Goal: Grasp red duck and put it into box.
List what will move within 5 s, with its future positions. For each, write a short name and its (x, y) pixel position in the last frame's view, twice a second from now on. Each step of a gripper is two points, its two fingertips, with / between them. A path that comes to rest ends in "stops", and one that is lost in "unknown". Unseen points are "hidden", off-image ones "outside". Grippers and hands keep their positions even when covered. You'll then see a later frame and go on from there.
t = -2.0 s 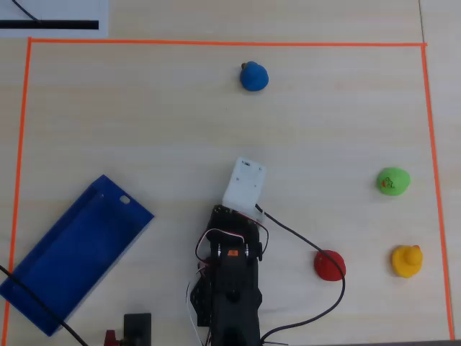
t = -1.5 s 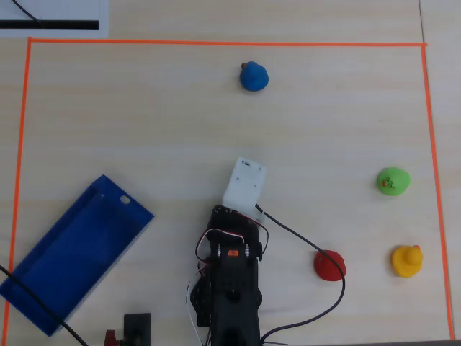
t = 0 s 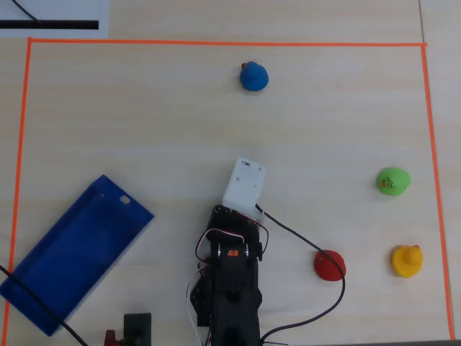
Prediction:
red rubber duck: (330, 265) (330, 265) (330, 265) (330, 265) hidden (330, 265) (330, 266) (331, 267) (334, 269) (338, 271) hidden
gripper: (230, 213)/(225, 211) (242, 211)/(239, 210) (325, 192)/(307, 170) (381, 224)/(359, 189) (383, 257)/(361, 220) (364, 273)/(343, 236) (350, 284)/(329, 248) (339, 286)/(318, 251) (337, 285)/(328, 272) (336, 283)/(331, 276) (359, 244)/(354, 236)

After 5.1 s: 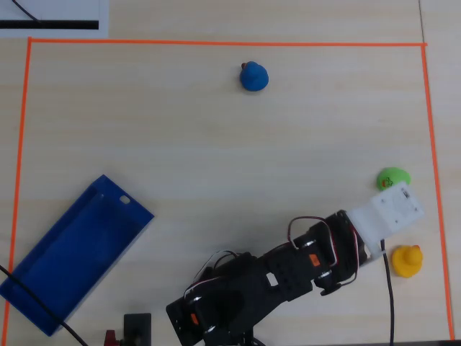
red rubber duck: hidden (273, 175) (168, 191) (128, 224) (97, 234) (86, 251) hidden (94, 257) stops
gripper: (354, 225)/(349, 218) (258, 177)/(251, 170) (164, 197)/(156, 193) (132, 228)/(122, 228) (102, 234)/(93, 236) (88, 252)/(79, 256) (101, 245)/(60, 259) (145, 142)/(145, 142) (213, 174)/(213, 174) (218, 203)/(218, 203) (223, 213)/(223, 213)

